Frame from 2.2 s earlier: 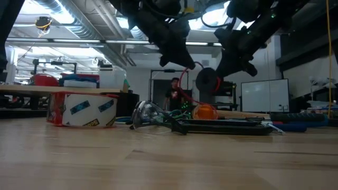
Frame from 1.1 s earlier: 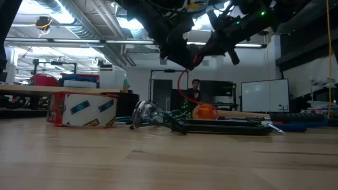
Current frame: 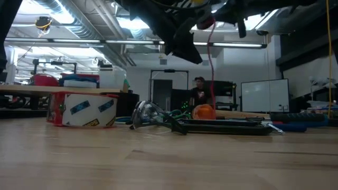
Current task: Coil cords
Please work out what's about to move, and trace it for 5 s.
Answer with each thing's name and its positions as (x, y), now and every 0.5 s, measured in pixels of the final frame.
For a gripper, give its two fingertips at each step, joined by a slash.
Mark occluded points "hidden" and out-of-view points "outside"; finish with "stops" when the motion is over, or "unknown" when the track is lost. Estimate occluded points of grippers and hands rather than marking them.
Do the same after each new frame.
black spool: (204, 18) (220, 9) (222, 10) (215, 12) (210, 9) (204, 6) (202, 6) (201, 5) (202, 4) stops
red cord: (212, 68) (229, 58) (253, 58) (230, 59) (223, 58) (216, 57) (215, 57) (216, 57) stops
robot's left gripper: (199, 63)/(200, 62) (207, 59)/(208, 59) (203, 46)/(203, 45) (216, 44)/(217, 39) (219, 46)/(220, 40) (219, 48)/(220, 43) (217, 56)/(218, 53) (215, 64)/(216, 62) (214, 68)/(216, 66) (213, 73)/(214, 71) (214, 68)/(215, 65)
robot's right gripper: (209, 18)/(209, 19) (225, 10)/(225, 10) (228, 12)/(228, 12) (220, 14)/(220, 14) (210, 13)/(210, 13) (209, 7)/(209, 7) (208, 7)/(208, 8) (208, 6)/(208, 6) (207, 5)/(207, 6) (208, 7)/(208, 7) (207, 4)/(208, 4)

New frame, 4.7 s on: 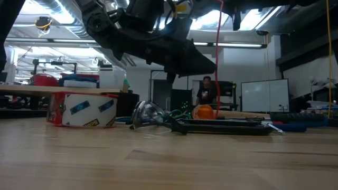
black spool: (203, 3) (204, 3) (205, 2) (212, 7) (223, 17) (234, 32) (241, 68) (241, 92) (238, 95) (229, 92) (217, 93)
red cord: (217, 57) (219, 57) (221, 57) (220, 61) (217, 68) (214, 76) (213, 90) (210, 98) (211, 94) (215, 90) (219, 91)
robot's left gripper: (213, 70)/(215, 68) (213, 67)/(215, 65) (218, 68)/(222, 62) (225, 71)/(228, 67) (213, 89)/(213, 89) (194, 104)/(194, 104) (189, 104)/(189, 104) (189, 101)/(189, 101) (200, 83)/(200, 83) (205, 74)/(205, 74) (212, 63)/(212, 63)
robot's right gripper: (207, 5)/(207, 5) (207, 4)/(207, 4) (207, 4)/(207, 4) (207, 5)/(207, 5) (215, 8)/(215, 9) (240, 33)/(240, 34) (244, 65)/(244, 66) (244, 91)/(244, 91) (241, 91)/(241, 91) (233, 90)/(234, 90) (221, 88)/(221, 88)

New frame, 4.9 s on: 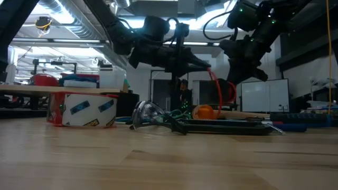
black spool: (221, 93) (201, 92) (197, 75) (208, 64) (227, 69) (230, 85) (218, 91) (216, 95) (214, 95) (208, 90) (203, 87)
red cord: (220, 91) (217, 90) (213, 89) (210, 88) (212, 87) (214, 92) (215, 95) (214, 98) (216, 97) (216, 92) (213, 80)
robot's left gripper: (209, 68)/(209, 68) (217, 63)/(217, 63) (213, 79)/(213, 79) (204, 92)/(204, 92) (201, 92)/(201, 92) (204, 86)/(204, 86) (207, 79)/(208, 79) (206, 81)/(206, 80) (207, 78)/(208, 78) (215, 69)/(215, 69) (219, 69)/(220, 64)
robot's right gripper: (226, 88)/(227, 88) (207, 90)/(208, 90) (203, 72)/(203, 73) (209, 52)/(210, 52) (235, 69)/(235, 70) (235, 82)/(235, 82) (222, 89)/(222, 90) (218, 91)/(219, 92) (219, 93)/(219, 93) (212, 88)/(213, 88) (211, 87)/(211, 87)

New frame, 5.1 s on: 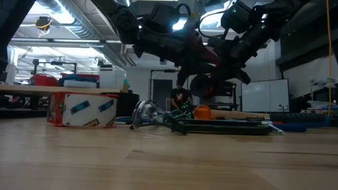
black spool: (203, 87) (200, 82) (200, 66) (201, 47) (202, 27) (205, 8) (207, 5) (208, 4) (208, 5) (227, 27) (234, 51)
red cord: (213, 77) (230, 83) (231, 72) (230, 55) (229, 37) (229, 21) (230, 19) (230, 18) (228, 25) (229, 52) (236, 72)
robot's left gripper: (219, 69)/(221, 62) (214, 80)/(216, 75) (209, 86)/(210, 85) (230, 37)/(230, 37) (225, 45)/(229, 38) (224, 45)/(229, 38) (224, 46)/(228, 41) (224, 49)/(227, 45) (223, 58)/(223, 58) (206, 87)/(206, 87) (202, 89)/(202, 89)
robot's right gripper: (209, 85)/(209, 85) (204, 80)/(204, 80) (206, 66)/(206, 66) (214, 40)/(214, 40) (212, 23)/(212, 24) (210, 10)/(210, 11) (210, 8)/(210, 8) (210, 7)/(210, 7) (212, 8)/(212, 9) (232, 28)/(232, 28) (239, 51)/(240, 51)

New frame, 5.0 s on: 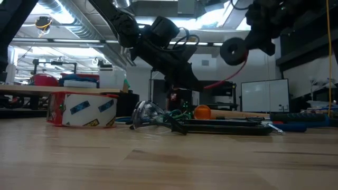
black spool: (234, 51) (236, 65) (233, 79) (219, 86) (206, 79) (201, 68) (201, 59) (202, 50) (203, 44) (205, 46) (206, 46)
red cord: (236, 72) (232, 81) (227, 87) (220, 86) (210, 78) (206, 69) (206, 62) (206, 57) (205, 55) (208, 58) (223, 49)
robot's left gripper: (202, 89)/(202, 89) (191, 91)/(191, 91) (195, 82)/(195, 82) (205, 70)/(205, 70) (212, 63)/(212, 63) (208, 72)/(208, 72) (201, 69)/(201, 69) (197, 72)/(199, 72) (186, 73)/(189, 74) (165, 62)/(168, 64) (140, 49)/(143, 50)
robot's right gripper: (239, 51)/(240, 51) (241, 66)/(241, 66) (239, 76)/(240, 76) (226, 86)/(227, 87) (211, 76)/(211, 76) (206, 69)/(206, 69) (207, 55)/(207, 55) (208, 49)/(208, 49) (209, 46)/(209, 46) (212, 47)/(212, 48) (212, 48)/(212, 49)

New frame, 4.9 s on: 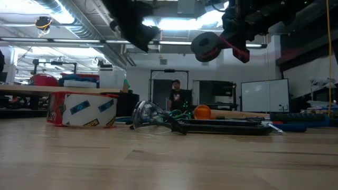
black spool: (206, 46) (204, 43) (196, 33) (183, 18) (178, 13) (179, 10) (179, 9) (178, 8) (182, 17) (195, 46) (201, 63)
red cord: (223, 49) (224, 52) (214, 47) (194, 36) (187, 33) (187, 30) (187, 29) (187, 28) (192, 41) (191, 63) (188, 69)
robot's left gripper: (146, 48)/(149, 50) (126, 60)/(129, 59) (141, 55)/(142, 51) (159, 52)/(160, 47) (175, 56)/(176, 51) (176, 61)/(176, 56) (177, 58)/(178, 54) (181, 60)/(182, 58) (178, 68)/(178, 68) (157, 84)/(157, 84) (152, 73)/(152, 73)
robot's right gripper: (212, 48)/(212, 48) (212, 47)/(212, 48) (202, 35)/(202, 35) (187, 24)/(187, 24) (183, 17)/(183, 18) (183, 16)/(183, 16) (183, 15)/(183, 15) (183, 12)/(183, 12) (184, 19)/(184, 19) (201, 47)/(201, 47) (209, 62)/(209, 63)

